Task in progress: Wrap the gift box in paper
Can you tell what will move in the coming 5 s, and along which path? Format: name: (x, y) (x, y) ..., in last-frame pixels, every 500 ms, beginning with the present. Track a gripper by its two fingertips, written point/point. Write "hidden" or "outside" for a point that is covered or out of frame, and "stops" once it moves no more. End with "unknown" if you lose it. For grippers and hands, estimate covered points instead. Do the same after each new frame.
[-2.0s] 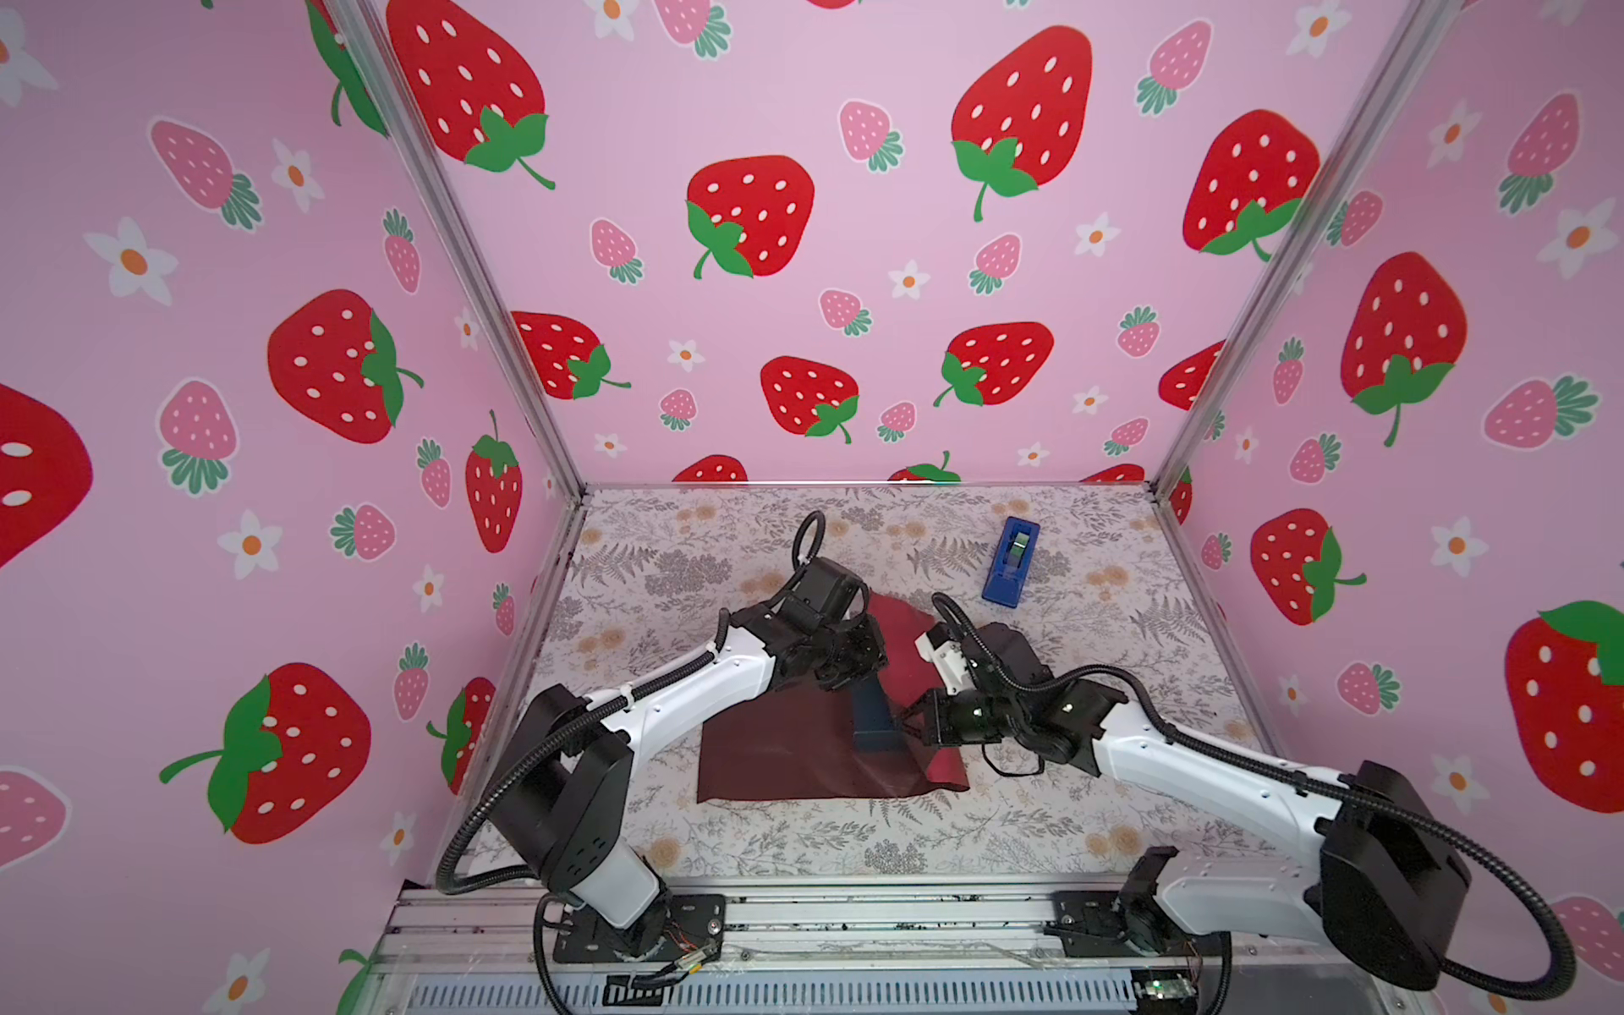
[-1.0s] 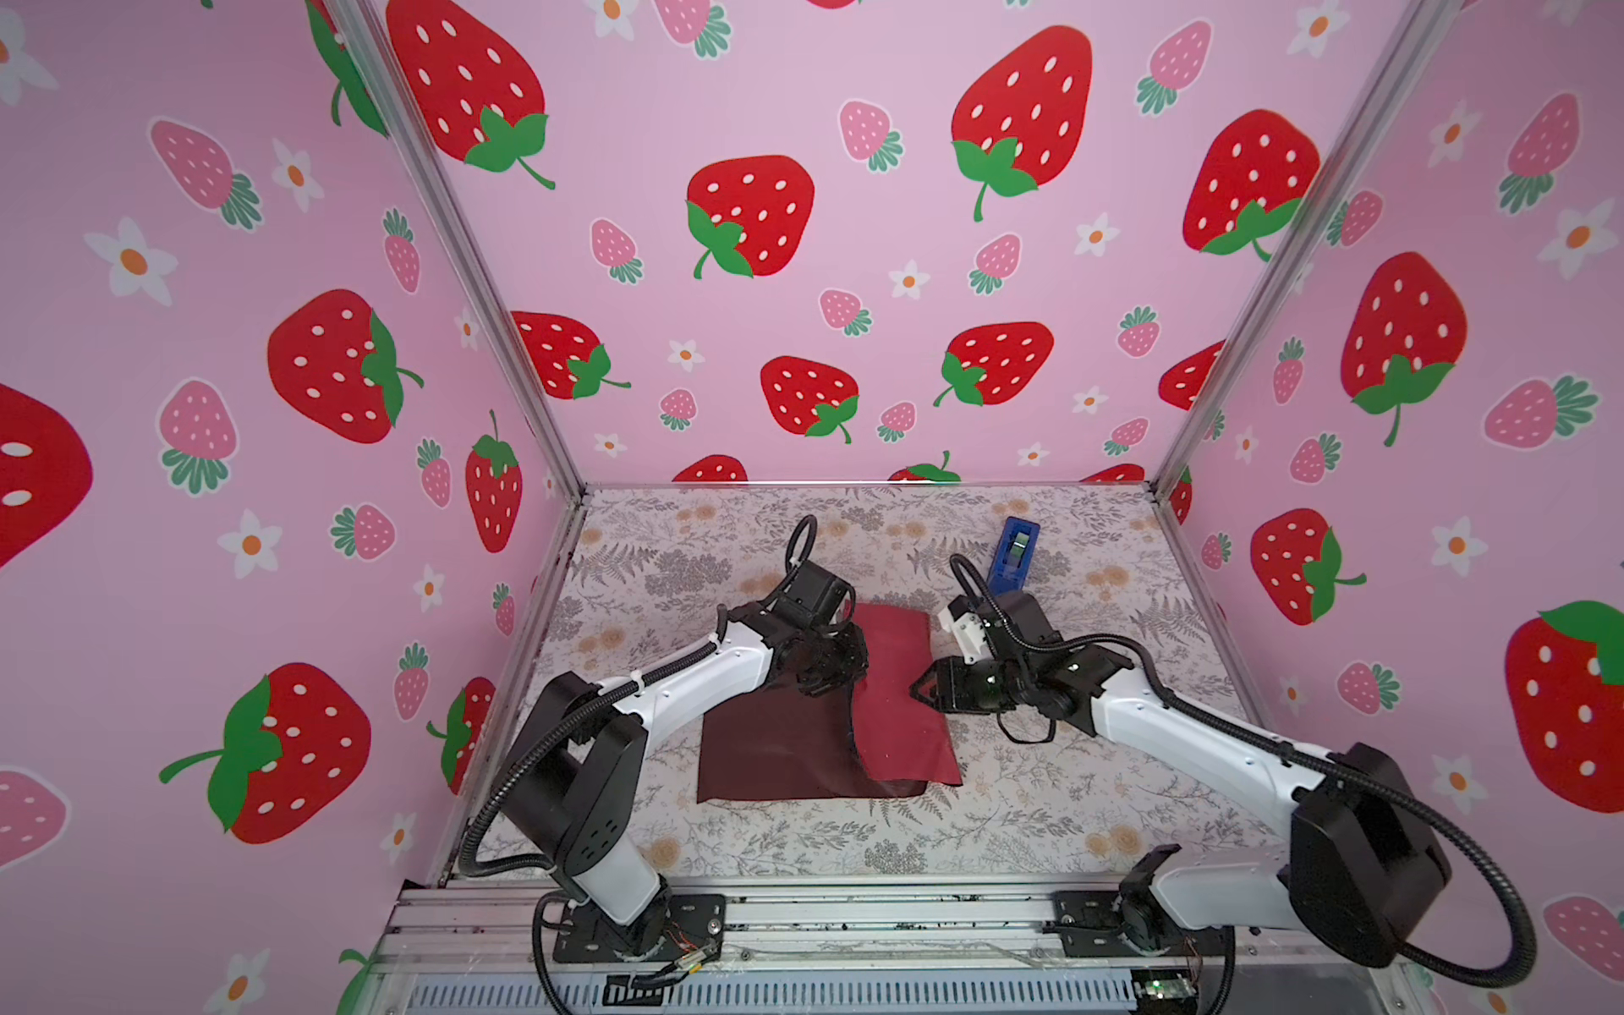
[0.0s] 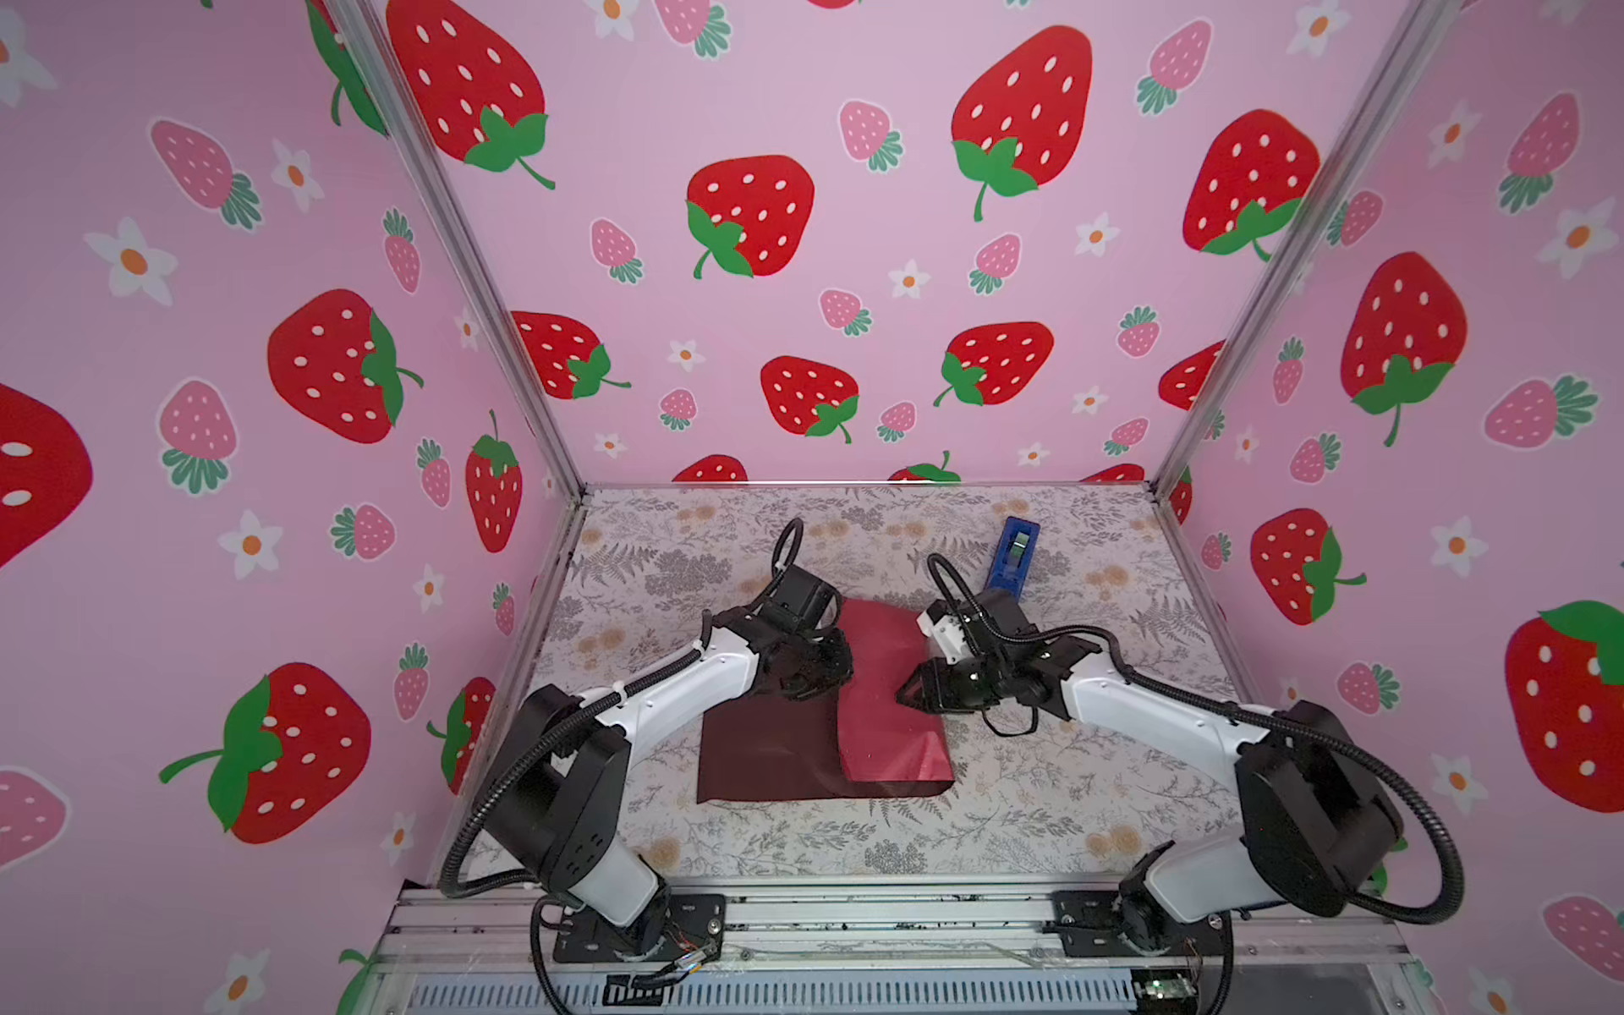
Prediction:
robot's right gripper: (898, 696)/(914, 699) (903, 686)/(920, 689) (904, 680)/(920, 683) (900, 685)/(916, 688) (901, 685)/(916, 688) (901, 685)/(916, 688) (901, 685)/(916, 688) (901, 685)/(916, 688) (911, 685)/(927, 688) (937, 670)/(953, 674) (934, 675)/(952, 680)

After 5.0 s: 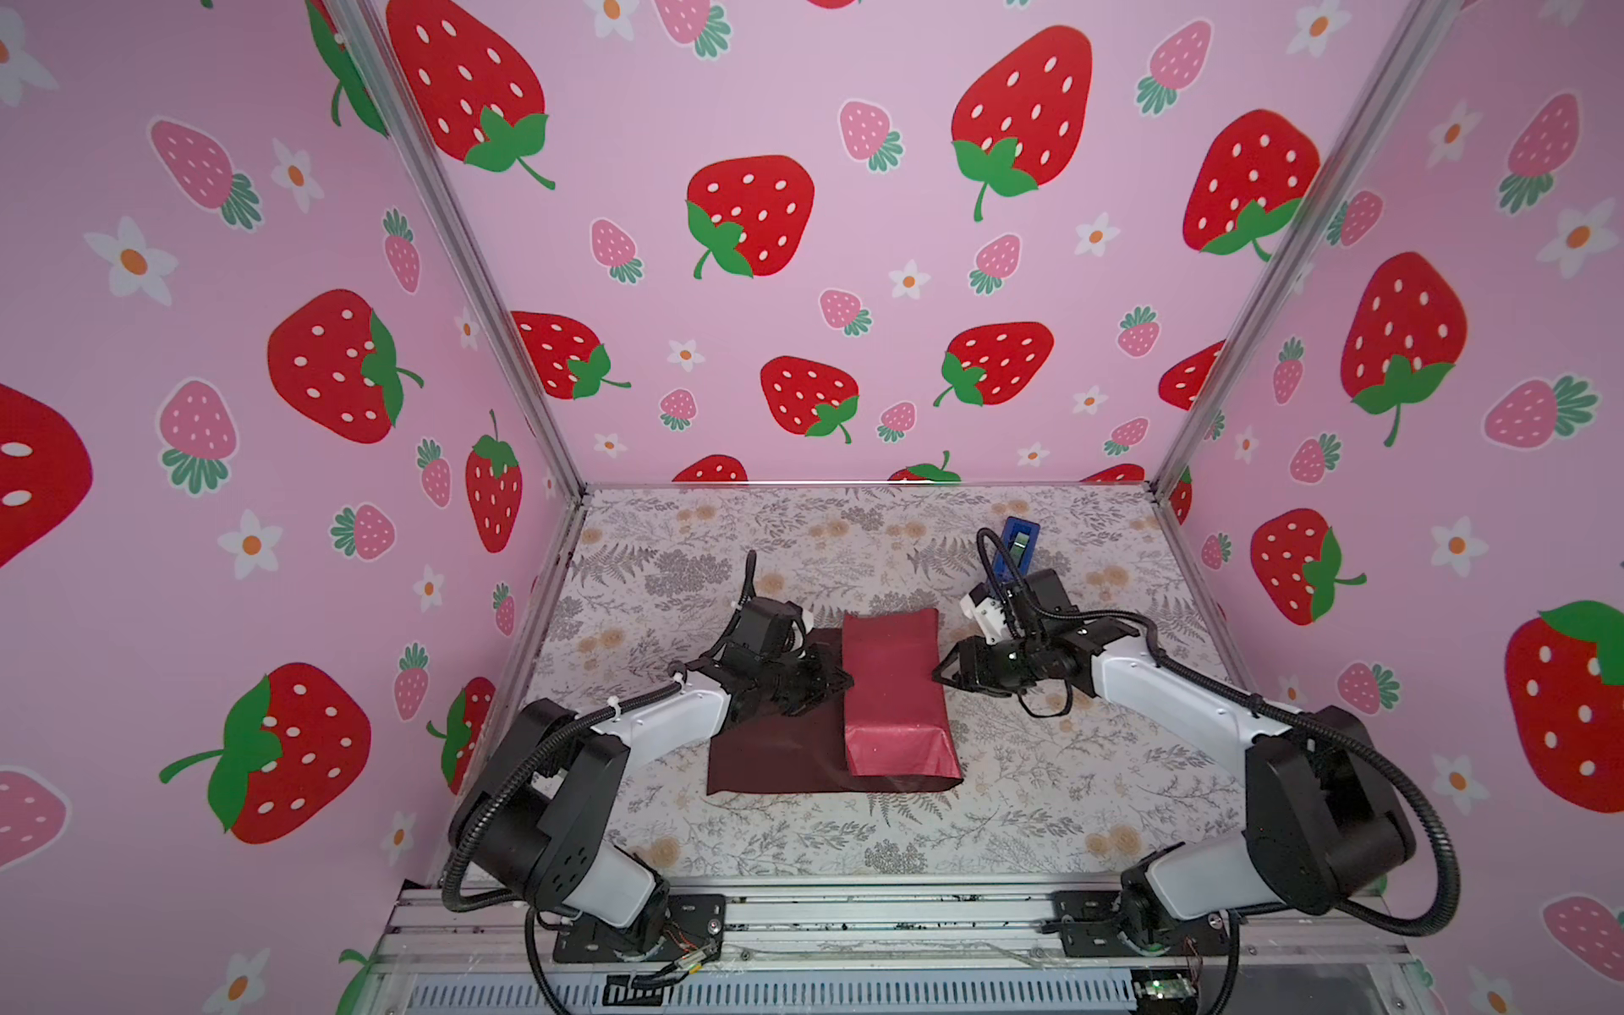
robot's left gripper: (850, 681)/(851, 681) (841, 689)/(841, 689) (842, 690)/(842, 690) (838, 687)/(842, 685) (840, 667)/(855, 661) (829, 680)/(847, 673) (836, 676)/(843, 672) (838, 673)/(839, 673) (838, 672)/(838, 671) (837, 673)/(838, 672) (795, 669)/(812, 662)

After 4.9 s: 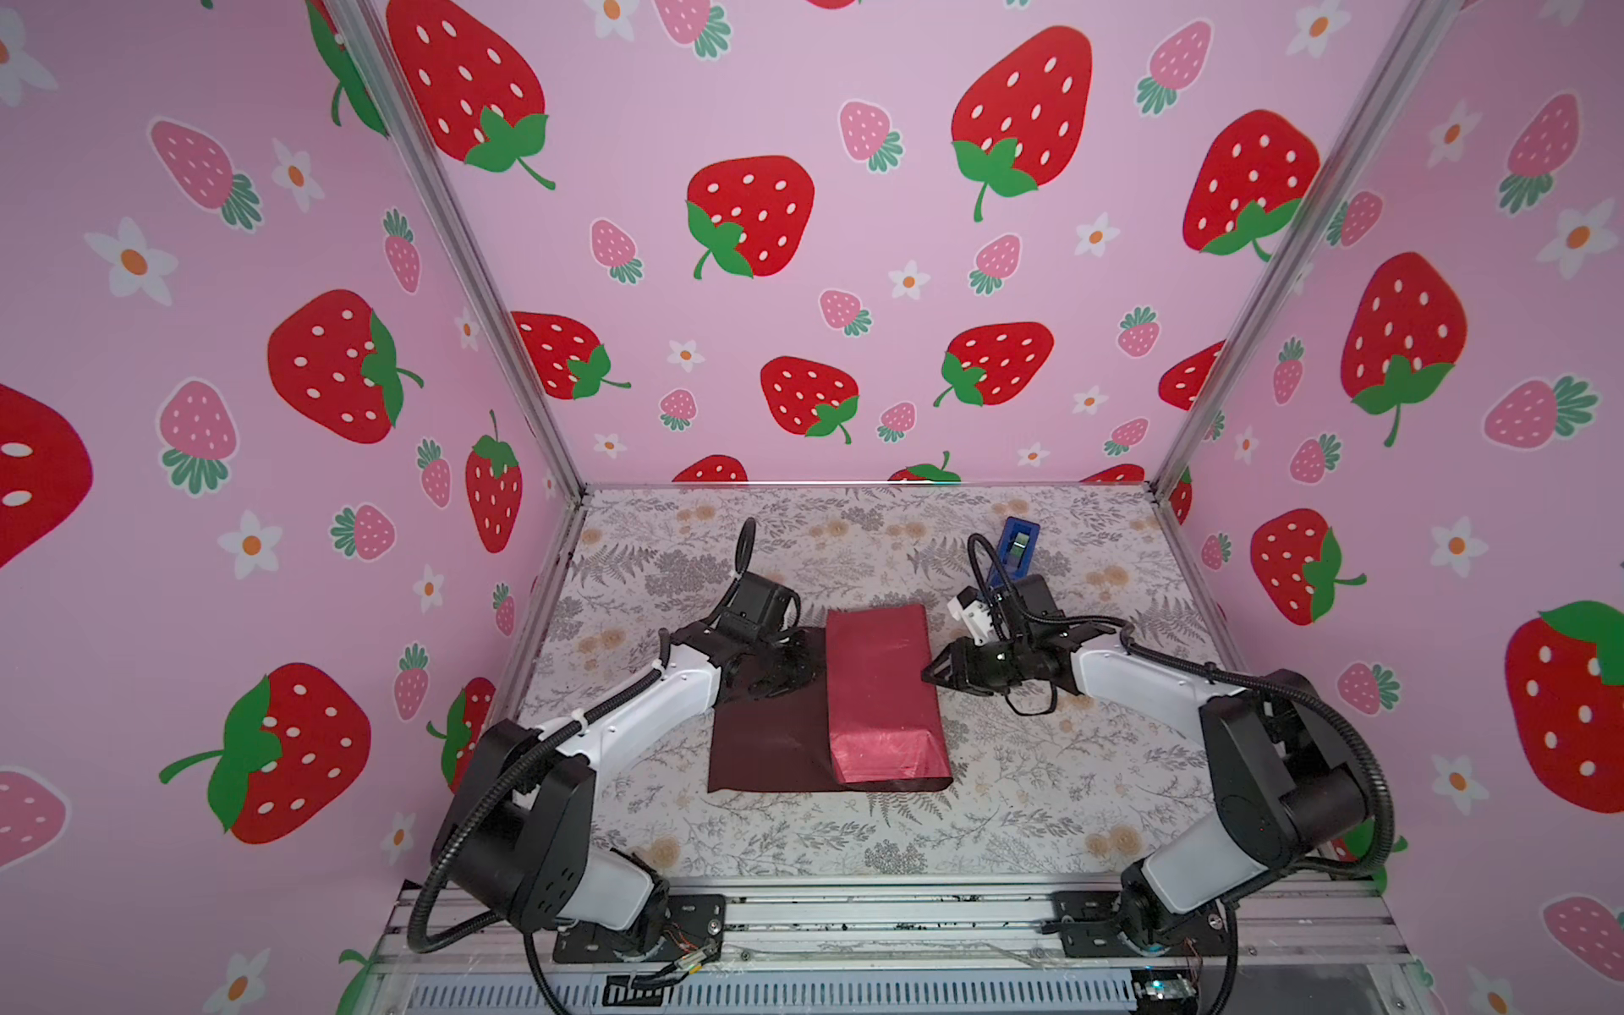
robot's left gripper: (806, 672)/(821, 666) (705, 728)/(742, 705) (717, 751)/(750, 721) (720, 728)/(748, 698) (719, 703)/(738, 682) (716, 700)/(729, 688) (718, 685)/(719, 683) (722, 669)/(722, 669) (745, 669)/(745, 669) stops

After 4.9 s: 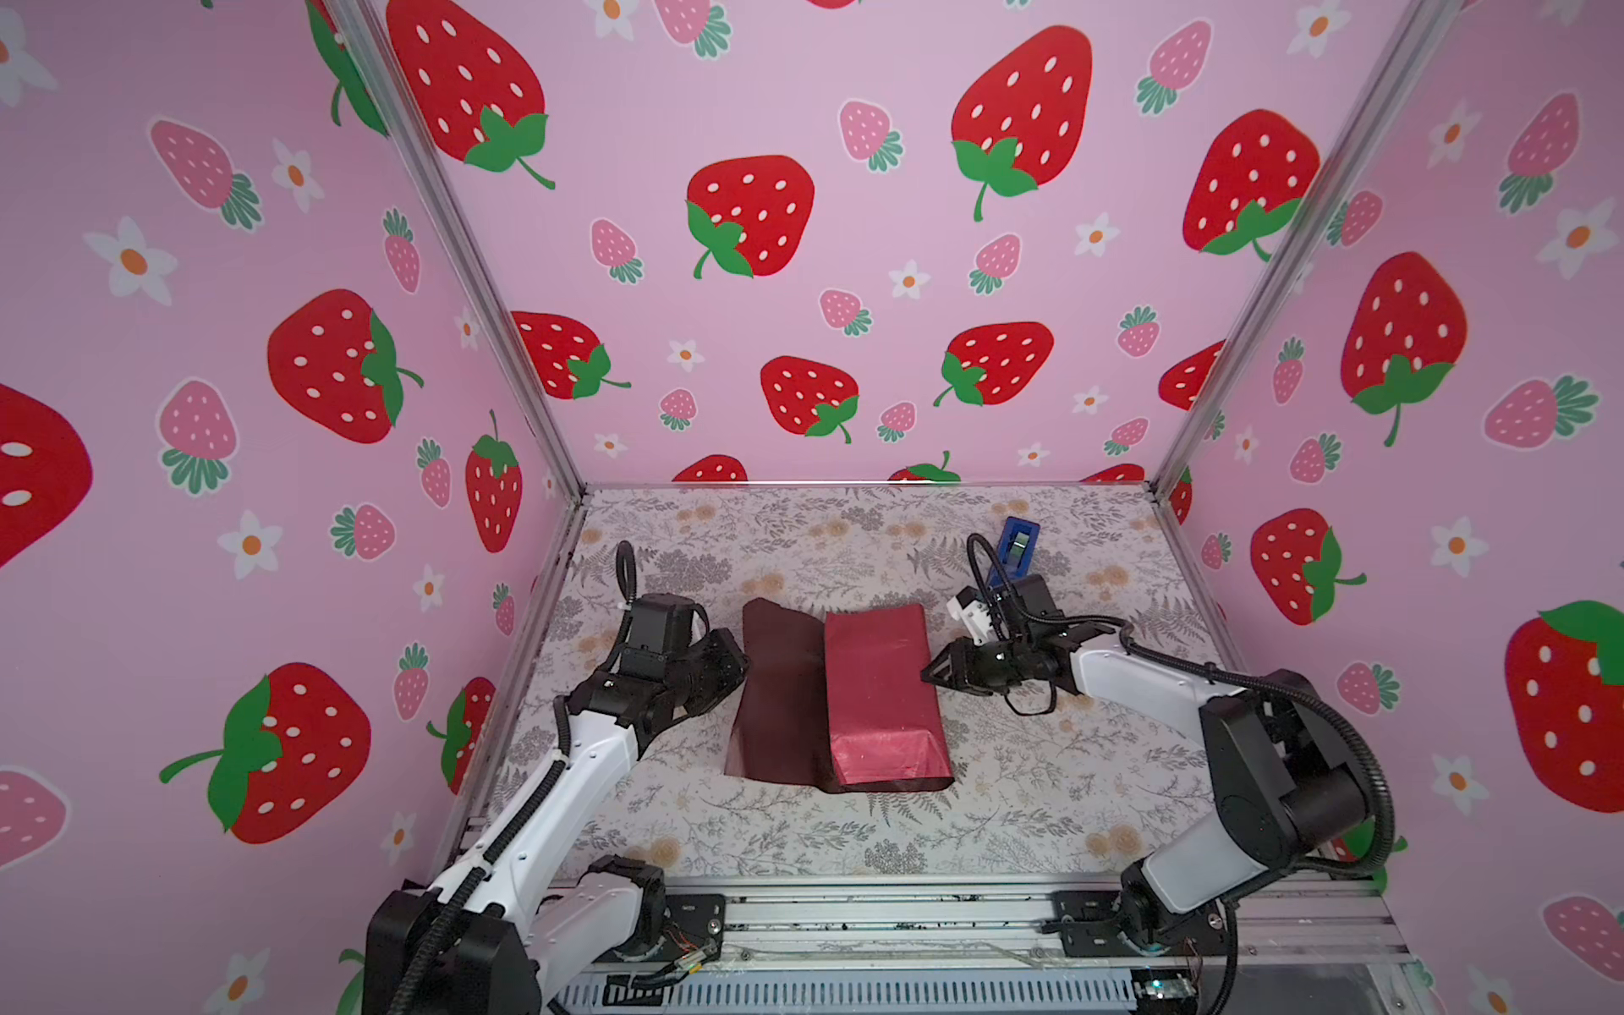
robot's left gripper: (749, 659)/(749, 659) (769, 657)/(769, 656) (782, 644)/(782, 644) (772, 641)/(772, 641) (797, 640)/(797, 640) (828, 632)/(828, 632) (847, 632)/(847, 632) (875, 651)/(875, 651) (884, 655)/(884, 655) (877, 651)/(877, 651) (851, 642)/(851, 642)
robot's right gripper: (924, 676)/(935, 681) (923, 676)/(935, 681) (923, 677)/(935, 681) (923, 676)/(935, 680) (922, 677)/(934, 681) (914, 680)/(924, 685) (902, 692)/(912, 699) (906, 691)/(916, 698) stops

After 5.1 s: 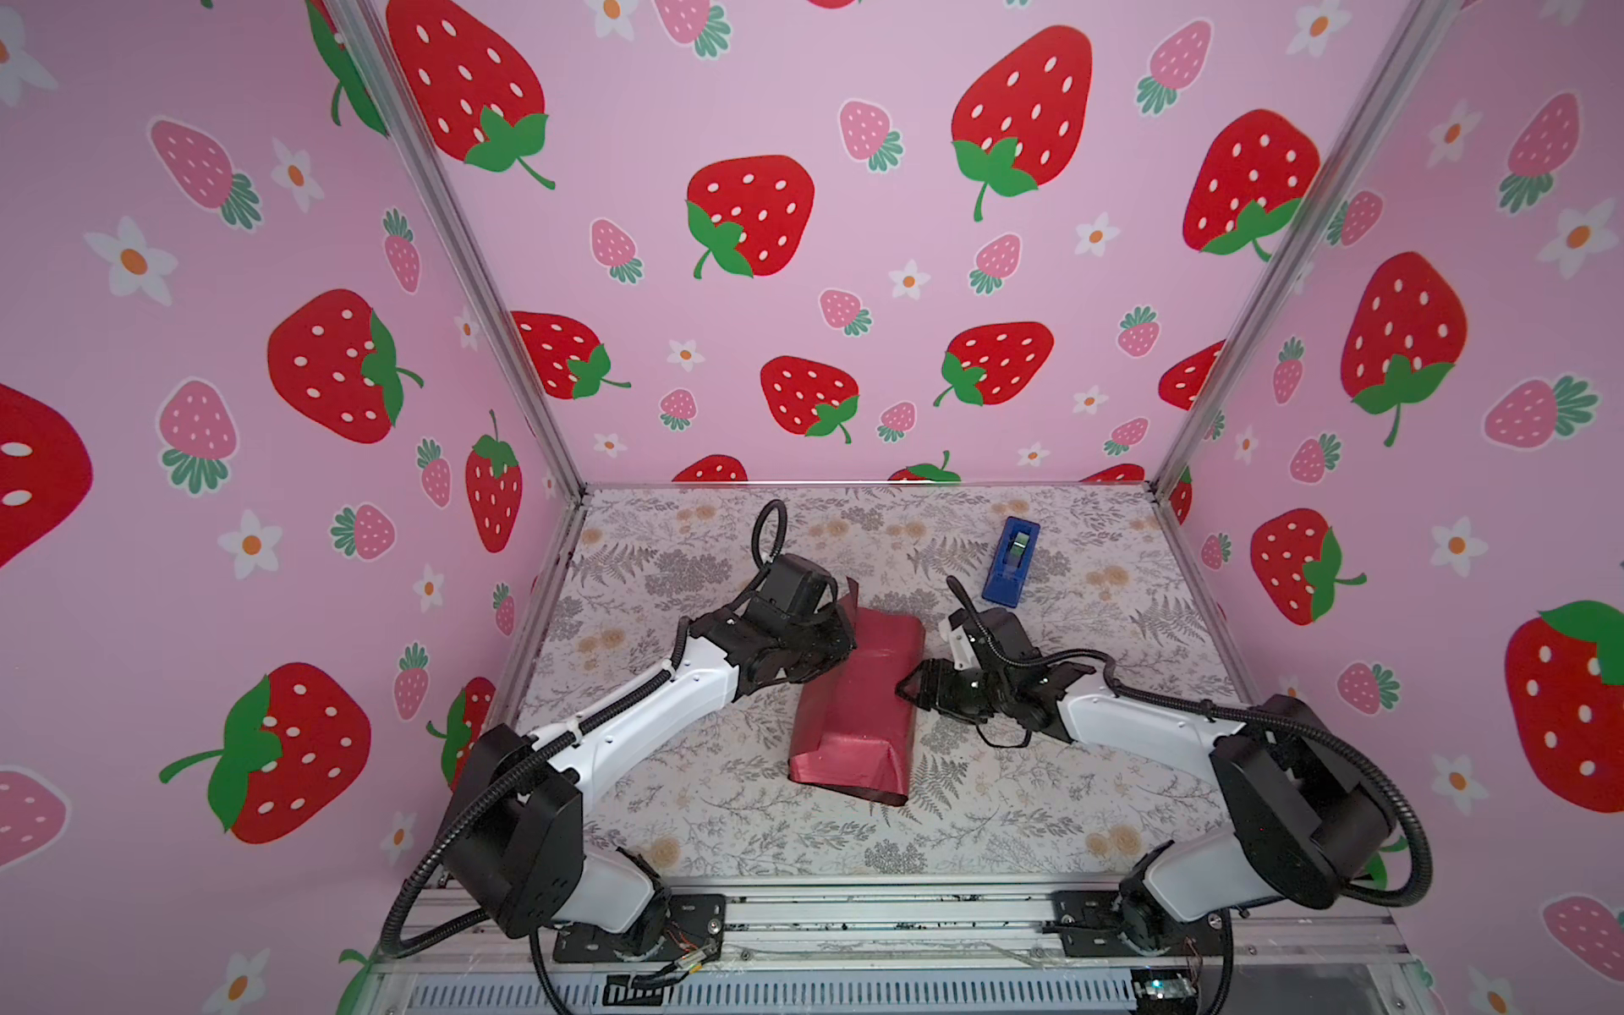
robot's left gripper: (852, 642)/(852, 642) (877, 659)/(877, 659) (894, 674)/(894, 674) (897, 674)/(897, 674) (897, 674)/(897, 674) (897, 674)/(897, 674) (906, 678)/(906, 678) stops
robot's right gripper: (901, 687)/(926, 699) (900, 687)/(923, 698) (901, 686)/(922, 697) (912, 673)/(932, 685) (909, 680)/(921, 688) (908, 686)/(913, 691) (911, 687)/(917, 691) (917, 687)/(923, 691) (917, 687)/(923, 692) (928, 682)/(936, 688) (920, 655)/(931, 664)

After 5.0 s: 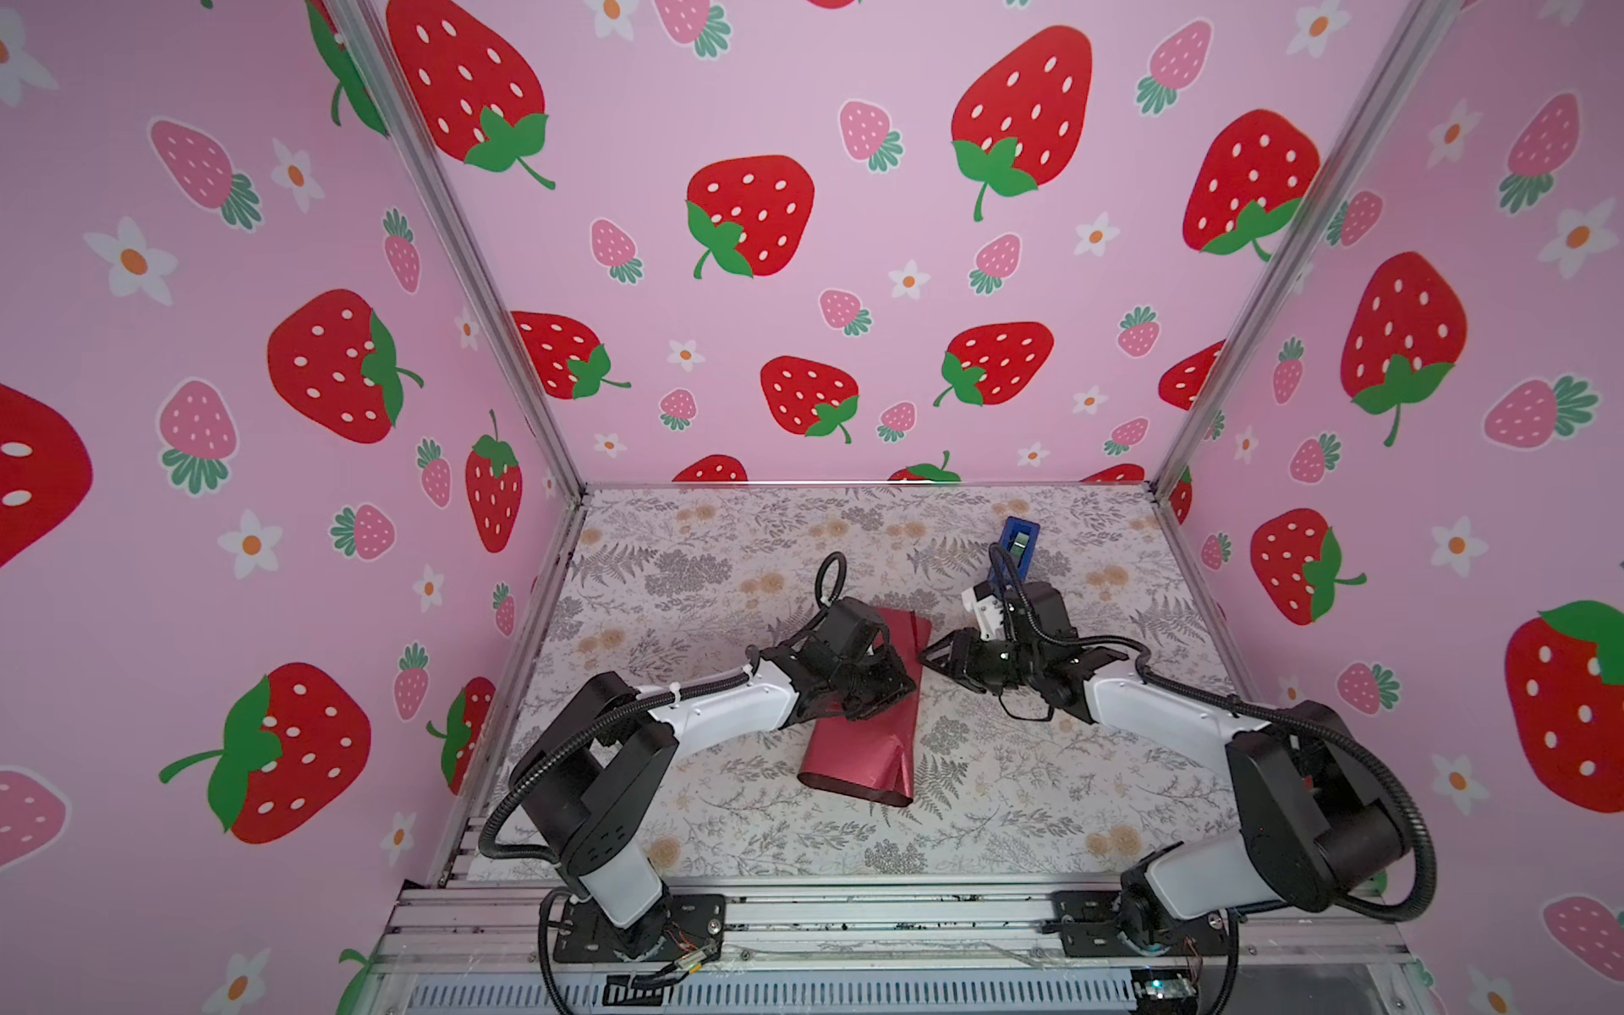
robot's right gripper: (920, 655)/(931, 664) (914, 649)/(922, 653) (918, 642)/(918, 642) (921, 640)/(921, 640) (914, 633)/(922, 637) (911, 634)/(916, 637) (915, 636)/(915, 636) (919, 632)/(919, 632) (925, 626)/(934, 629) (915, 667)/(932, 679) (910, 671)/(916, 676)

